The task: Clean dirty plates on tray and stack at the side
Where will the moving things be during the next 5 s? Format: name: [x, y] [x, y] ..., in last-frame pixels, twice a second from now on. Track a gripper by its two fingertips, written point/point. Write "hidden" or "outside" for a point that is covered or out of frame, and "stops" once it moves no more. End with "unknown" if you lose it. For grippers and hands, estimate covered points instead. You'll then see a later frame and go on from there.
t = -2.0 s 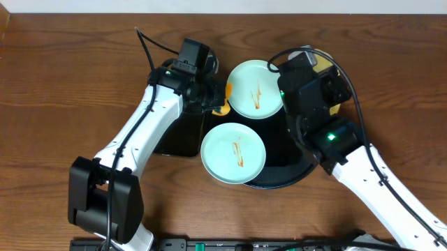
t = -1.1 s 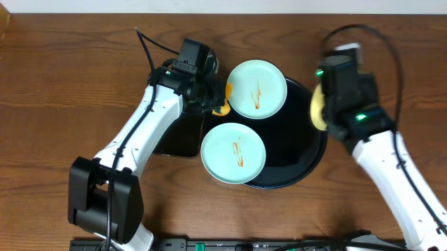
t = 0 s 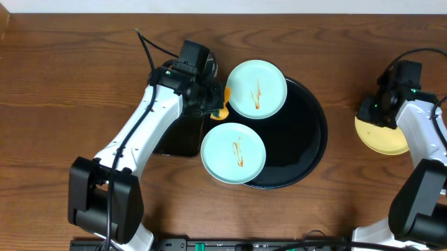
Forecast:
pale green plate: [233, 153] [233, 154] [234, 154] [236, 155] [237, 154] [238, 154] [238, 154] [238, 154] [240, 154] [251, 145] [272, 128]
orange and green sponge: [221, 104] [223, 118] [230, 133] [237, 148] [249, 153] [253, 156] [253, 158] [239, 145] [229, 129] [209, 118] [183, 113]
robot's left gripper: [217, 105]/[218, 105] [208, 117]/[210, 117] [225, 136]/[227, 136] [236, 145]/[237, 145] [247, 150]/[249, 150] [249, 154]/[251, 153] [250, 157]/[251, 157] [234, 143]/[235, 143] [228, 139]/[230, 138] [200, 119]/[202, 119] [174, 114]/[175, 114]
robot's right gripper: [360, 114]/[364, 115] [292, 125]/[307, 126] [261, 145]/[272, 145] [264, 155]/[264, 155] [266, 151]/[266, 151] [267, 151]/[267, 151] [267, 152]/[267, 152] [267, 152]/[267, 152] [269, 152]/[269, 152] [276, 149]/[276, 149] [305, 122]/[305, 122]

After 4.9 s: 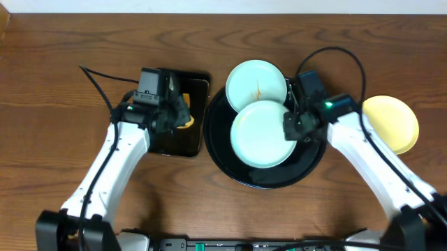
pale green plate: [263, 134] [306, 103] [314, 96] [313, 93] [312, 89] [312, 88] [312, 88] [312, 88] [312, 88] [312, 88] [319, 99]
orange and green sponge: [184, 112] [178, 116] [175, 118] [174, 118] [173, 118] [169, 116] [176, 114] [180, 115] [177, 115] [174, 114] [175, 120]
robot's left gripper: [179, 114]/[180, 113] [174, 119]/[175, 118] [165, 123]/[166, 122] [166, 110]/[167, 110] [166, 121]/[167, 120] [172, 112]/[173, 112] [170, 118]/[171, 118] [182, 116]/[183, 116] [182, 123]/[183, 123] [173, 116]/[174, 116] [172, 121]/[175, 120]
robot's right gripper: [297, 128]/[297, 128] [338, 93]/[338, 93] [343, 90]/[343, 90] [342, 87]/[342, 87] [335, 79]/[335, 79] [338, 79]/[338, 79] [338, 79]/[338, 79] [338, 79]/[338, 79] [338, 79]/[338, 79] [338, 79]/[338, 79] [340, 88]/[340, 88]

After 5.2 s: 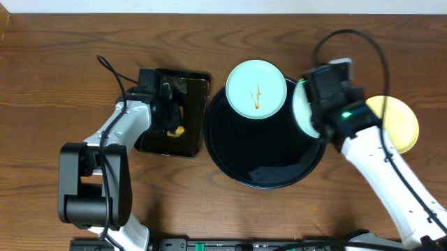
pale green plate: [323, 105] [374, 104] [390, 116] [387, 122] stops
pale green plate: [256, 89] [256, 89] [256, 89] [256, 89] [256, 89] [256, 89] [256, 89] [253, 90] [247, 96] [249, 106] [259, 114]
orange and green sponge: [176, 123] [182, 122] [187, 121] [184, 123] [182, 122] stops
robot's left gripper: [171, 123]/[175, 123] [181, 123]/[182, 123] [180, 122]/[184, 122] [177, 124]/[186, 124] [178, 125]/[179, 124] [176, 121]/[177, 121] [174, 117]/[180, 117] [168, 125]/[186, 123] [174, 130]/[191, 129] stops
robot's right gripper: [352, 97]/[352, 97] [413, 117]/[413, 117] [426, 141]/[426, 141] [413, 126]/[424, 135] [360, 110]/[373, 119] [312, 104]/[328, 108] [285, 104]/[298, 106] [278, 101]/[288, 104] [275, 101]/[277, 102] [276, 113]/[276, 113] [298, 122]/[298, 122]

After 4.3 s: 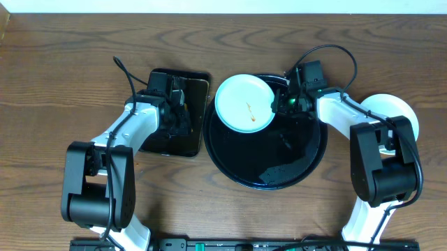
pale green plate: [245, 103] [255, 111] [265, 118] [269, 122] stops
orange and green sponge: [180, 121] [180, 121] [180, 121] [182, 121] [182, 121] [180, 120] [181, 120] [181, 117] [180, 111] [179, 106] [180, 87]
robot's left gripper: [176, 130]/[189, 130] [182, 130]/[183, 130] [181, 125]/[185, 125] [169, 124]/[189, 123] [169, 114]/[189, 114] [179, 117]/[181, 117] [168, 114]/[189, 113] [174, 115]/[184, 114] [179, 118]/[181, 118] [177, 108]/[178, 107] [175, 90]/[177, 90]
robot's right gripper: [272, 106]/[272, 106] [293, 120]/[293, 120] [299, 123]/[299, 123] stops

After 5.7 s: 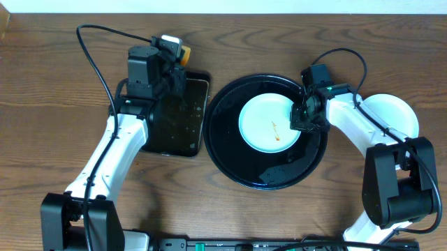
orange and green sponge: [181, 56] [175, 43] [174, 42] [177, 67] [182, 102] [195, 106] [218, 106] [242, 112] [269, 127] [273, 129] [263, 124]
robot's left gripper: [175, 61]/[177, 62] [168, 48]/[169, 48] [167, 46]/[169, 47] [170, 70]/[172, 71] [180, 102]/[181, 101] [181, 113]/[182, 112] [192, 95]/[194, 95] [250, 118]/[251, 118] [273, 131]/[274, 131] [283, 133]/[285, 133] [267, 130]/[269, 129]

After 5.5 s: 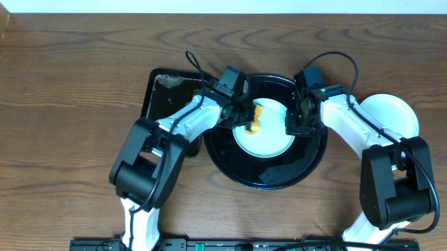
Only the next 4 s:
orange and green sponge: [254, 119] [233, 106] [184, 103] [177, 112] [163, 111] [188, 114] [181, 114] [178, 114] [177, 114]
black rectangular water tray: [172, 113] [172, 113] [172, 113] [172, 113] [172, 113] [171, 113] [164, 111] [161, 111] [159, 111]
robot's left gripper: [249, 118]/[250, 118] [225, 104]/[227, 104] [180, 103]/[182, 102] [170, 111]/[172, 111] [159, 111]/[160, 110] [189, 113]/[190, 113] [182, 114]/[184, 114] [162, 112]/[177, 113] [159, 113]/[184, 113]

